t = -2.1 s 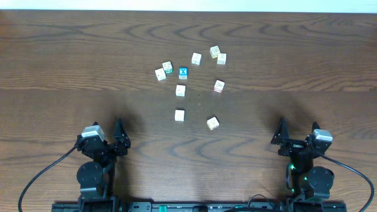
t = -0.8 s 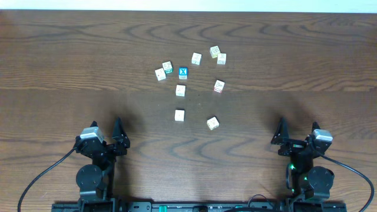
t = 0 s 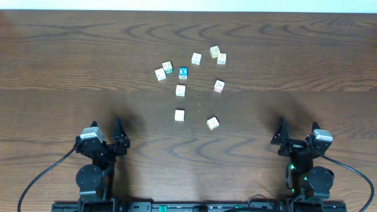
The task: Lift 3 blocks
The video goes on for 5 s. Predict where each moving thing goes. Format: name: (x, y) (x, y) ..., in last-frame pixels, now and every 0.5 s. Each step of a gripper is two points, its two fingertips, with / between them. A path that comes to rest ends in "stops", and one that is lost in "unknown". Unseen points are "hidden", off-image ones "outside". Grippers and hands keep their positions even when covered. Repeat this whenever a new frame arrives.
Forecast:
robot's right gripper: (282, 118)/(312, 123) (261, 125)/(291, 118) (259, 124)/(288, 116) (256, 111)/(284, 106) (237, 106)/(262, 99) (233, 94)/(259, 87) (216, 79)/(239, 79) (214, 84)/(236, 84) (208, 85)/(227, 88) (213, 79)/(228, 85) (211, 84)/(225, 88)

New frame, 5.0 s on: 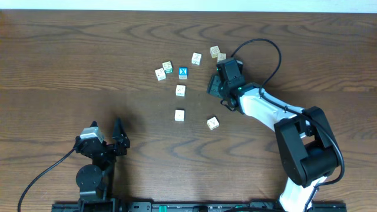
robot's right gripper: (211, 83)/(225, 88) (216, 85)/(228, 87) (215, 82)/(229, 83) (216, 79)/(229, 80) (216, 80)/(228, 82) (215, 81)/(224, 82) (216, 89)/(229, 89) (219, 86)/(232, 87) (216, 79)/(228, 80) stops

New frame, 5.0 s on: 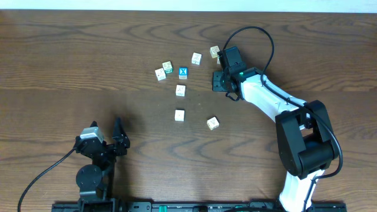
robot's right gripper: (216, 81)/(226, 81) (217, 82)/(226, 82) (217, 83)/(227, 83) (218, 84)/(227, 84) (218, 85)/(225, 85) (220, 85)/(225, 85) (227, 89)/(233, 89) (225, 106)/(231, 105) (227, 124)/(232, 124) (217, 127)/(223, 127) (214, 125)/(220, 124)

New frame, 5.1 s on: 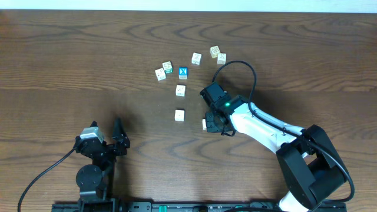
robot's left gripper: (96, 123)/(117, 119) (96, 123)/(117, 119) (96, 123)/(117, 119) (96, 123)/(117, 119) (96, 123)/(117, 119) (96, 123)/(117, 119) (98, 121)/(119, 118) (118, 104)/(139, 103) (163, 103)/(176, 104) (169, 110)/(182, 113) (174, 119)/(186, 123)
robot's right gripper: (214, 125)/(220, 124) (214, 126)/(223, 126) (212, 124)/(222, 124) (213, 120)/(224, 120) (210, 112)/(224, 112) (216, 90)/(231, 90) (238, 73)/(251, 73) (277, 63)/(291, 67) (273, 69)/(287, 72) (259, 91)/(272, 94) (256, 104)/(268, 107)

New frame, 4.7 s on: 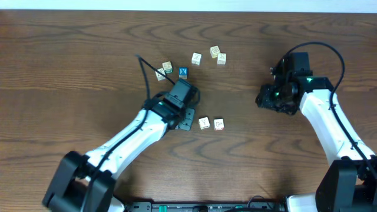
robot's left gripper: (174, 114)/(187, 117) (176, 116)/(188, 119) (176, 112)/(189, 115) (174, 111)/(187, 114) (176, 109)/(189, 111) (177, 113)/(186, 114) (174, 118)/(183, 119) (186, 123)/(195, 124) (185, 123)/(194, 124) stops

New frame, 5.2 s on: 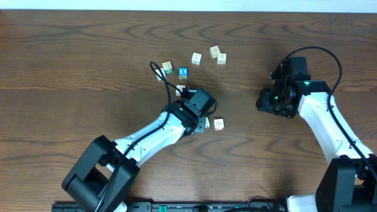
white block with red side: (219, 124) (219, 124) (219, 124) (219, 124) (219, 124) (219, 124) (217, 124) (215, 124) (211, 127) stops
robot's left gripper: (187, 121)/(194, 121) (188, 124)/(198, 124) (185, 117)/(198, 118) (174, 104)/(175, 104) (162, 116)/(163, 116) (170, 121)/(171, 121) (175, 123)/(176, 123) (178, 123)/(179, 123) (178, 123)/(179, 123) (179, 124)/(181, 124) (178, 128)/(179, 128)
robot's right gripper: (257, 104)/(270, 107) (257, 104)/(270, 107) (257, 104)/(270, 107) (259, 117)/(259, 117) (241, 123)/(241, 123) (226, 124)/(226, 124) (221, 125)/(221, 125) (218, 121)/(218, 121) (214, 121)/(214, 121) (216, 124)/(216, 124) (224, 131)/(224, 131)

